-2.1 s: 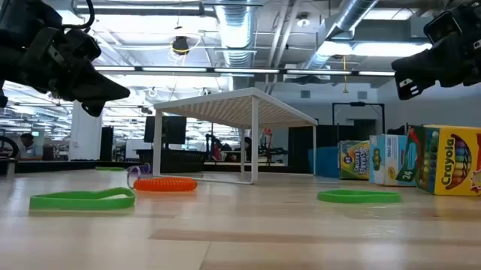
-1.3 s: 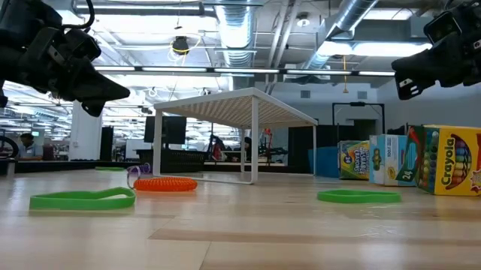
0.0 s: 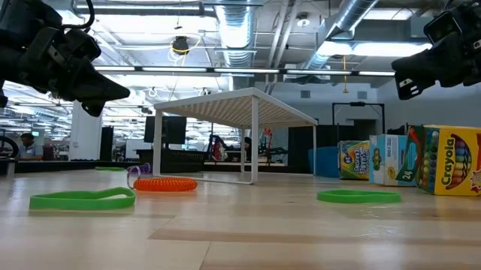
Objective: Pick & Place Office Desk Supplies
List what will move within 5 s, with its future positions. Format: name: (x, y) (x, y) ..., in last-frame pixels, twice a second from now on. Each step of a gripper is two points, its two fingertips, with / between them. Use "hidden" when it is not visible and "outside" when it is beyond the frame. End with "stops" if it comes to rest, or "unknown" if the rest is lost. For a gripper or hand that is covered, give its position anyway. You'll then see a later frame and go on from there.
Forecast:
robot's left gripper: (129, 95)/(129, 95) (129, 90)/(129, 90) (132, 84)/(132, 84) (135, 75)/(135, 75) (137, 75)/(137, 75) (140, 79)/(140, 79) (141, 81)/(141, 79) (141, 84)/(141, 75) stops
robot's right gripper: (392, 67)/(392, 67) (392, 67)/(392, 67) (392, 67)/(392, 67) (376, 56)/(376, 56) outside outside outside (406, 8)/(387, 30) (422, 103)/(400, 112) (410, 128)/(393, 131) (404, 163)/(390, 160)

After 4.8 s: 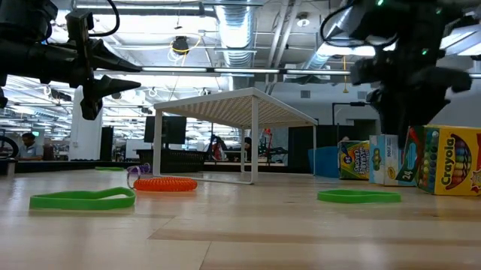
light blue and white Crayola box: (401, 160) (398, 160) (397, 106) (395, 82) (390, 104) (386, 127) (388, 142) (392, 150) hidden hidden hidden
robot's right gripper: (400, 149)/(386, 147) (408, 168)/(398, 166) (401, 118)/(400, 122) (385, 79)/(391, 80) (372, 120)/(380, 119) (376, 135)/(386, 135) (375, 144)/(384, 144) (387, 152)/(397, 151) (386, 151)/(401, 150) (376, 151)/(394, 149) (370, 150)/(386, 149)

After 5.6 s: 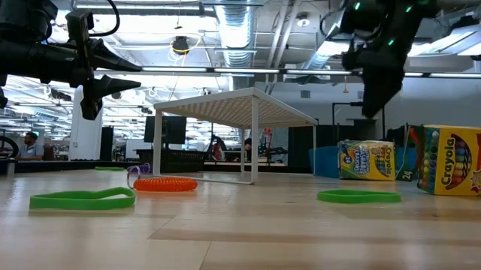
Crayola washable crayon box: (367, 160) (367, 160) (367, 160) (367, 160) (367, 160) (367, 160) (368, 160) (371, 159) (362, 110) (358, 104) (348, 110)
robot's right gripper: (364, 115)/(367, 117) (370, 114)/(364, 115) (368, 132)/(365, 131) (367, 137)/(364, 135) (363, 138)/(361, 137) (362, 143)/(359, 141) (364, 155)/(362, 154) (365, 161)/(364, 160) (350, 109)/(352, 111) (357, 105)/(365, 106) (339, 114)/(347, 117)

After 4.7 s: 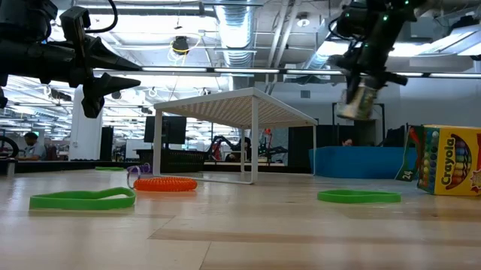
Crayola washable crayon box: (357, 102) (343, 122) (343, 139) hidden hidden hidden hidden hidden hidden hidden hidden
robot's right gripper: (345, 103)/(354, 106) (332, 126)/(341, 130) (334, 146)/(344, 148) (336, 147)/(350, 149) (348, 149)/(361, 149) (356, 149)/(368, 148) (361, 159)/(371, 158) (360, 158)/(370, 157) (370, 124)/(379, 125) (427, 47)/(418, 60) outside/(467, 58)

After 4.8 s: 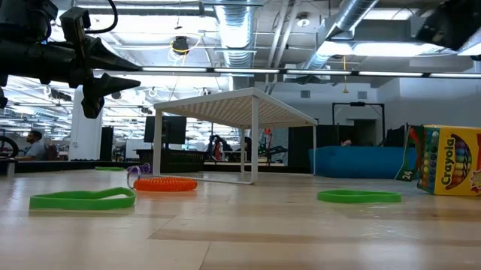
yellow and green Crayola 24 crayon box: (459, 160) (459, 160) (459, 160) (459, 160) (454, 160) (437, 146) (394, 92) (391, 118) (396, 140) (402, 149) hidden
robot's right gripper: outside/(461, 49) (479, 61)/(445, 82) (471, 115)/(435, 118) (479, 165)/(444, 155) (456, 167)/(436, 161) (422, 145)/(418, 144) (380, 94)/(385, 94) (383, 123)/(389, 120) (390, 146)/(396, 141) (394, 151)/(404, 140) (388, 151)/(400, 139)

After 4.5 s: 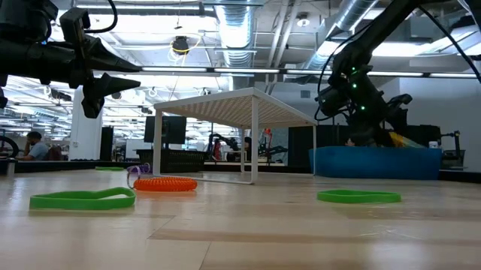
robot's left gripper: (140, 84)/(140, 72) (140, 84)/(140, 72) (140, 84)/(140, 72) (141, 85)/(141, 72) (141, 84)/(141, 72) (141, 82)/(141, 69) (141, 82)/(141, 70) (141, 81)/(140, 68) (139, 78)/(136, 65) (135, 65)/(131, 50) (136, 59)/(131, 44)
robot's right gripper: (394, 151)/(404, 140) (388, 151)/(400, 139) (383, 136)/(390, 129) (388, 136)/(388, 136) (394, 140)/(394, 140) (399, 150)/(399, 150) (383, 154)/(383, 154) (367, 142)/(367, 142) (346, 77)/(346, 77) outside outside

